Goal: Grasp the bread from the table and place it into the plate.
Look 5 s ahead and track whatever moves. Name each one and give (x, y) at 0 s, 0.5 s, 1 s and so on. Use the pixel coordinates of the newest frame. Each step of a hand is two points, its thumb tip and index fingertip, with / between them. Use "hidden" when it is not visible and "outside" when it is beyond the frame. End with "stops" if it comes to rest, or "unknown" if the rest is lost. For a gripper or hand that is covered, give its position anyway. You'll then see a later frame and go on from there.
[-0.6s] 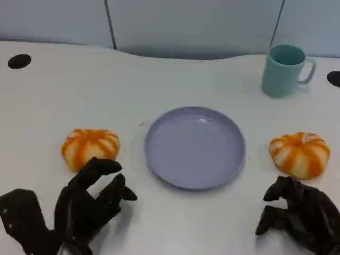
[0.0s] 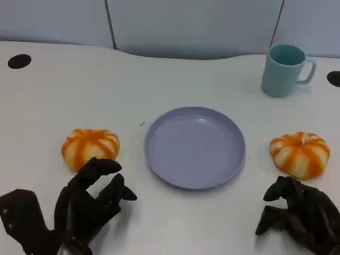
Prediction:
left robot hand: (136, 198)/(121, 167) (137, 187)/(122, 155) (138, 176)/(123, 143) (129, 175)/(122, 121) (109, 170)/(116, 107) (98, 169)/(111, 116) (97, 167)/(112, 121) (97, 165)/(112, 129) (96, 164)/(110, 133) (94, 163)/(108, 136) (94, 160)/(107, 135)
right robot hand: (257, 233)/(265, 199) (256, 233)/(264, 199) (255, 232)/(263, 198) (252, 233)/(259, 199) (251, 234)/(258, 200) (249, 236)/(257, 202) (251, 238)/(258, 205) (254, 241)/(261, 207) (258, 246)/(264, 210) (263, 249)/(269, 214) (262, 249)/(269, 213)

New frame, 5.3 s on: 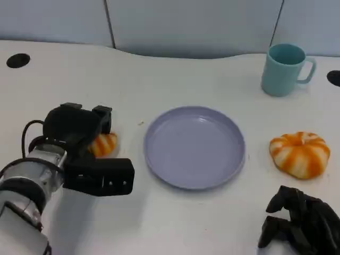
orange striped round bread: (90, 141) (116, 110) (160, 108) (177, 118) (186, 128) (185, 136) (183, 145) (182, 150) stops
left robot hand: (94, 158)/(106, 132) (122, 132)/(129, 104) (160, 129)/(175, 103) (175, 138)/(191, 114) (183, 144)/(202, 119) (182, 145)/(202, 111) (181, 146)/(203, 104) (180, 143)/(196, 94) (169, 139)/(165, 90) (153, 151)/(136, 114) (139, 179)/(123, 145)
right robot hand: (260, 247)/(267, 211) (258, 247)/(265, 211) (257, 247)/(263, 210) (256, 247)/(262, 211) (255, 248)/(261, 212) (254, 249)/(261, 213) (254, 249)/(260, 214) (253, 249)/(260, 213) (252, 247)/(259, 212) stops

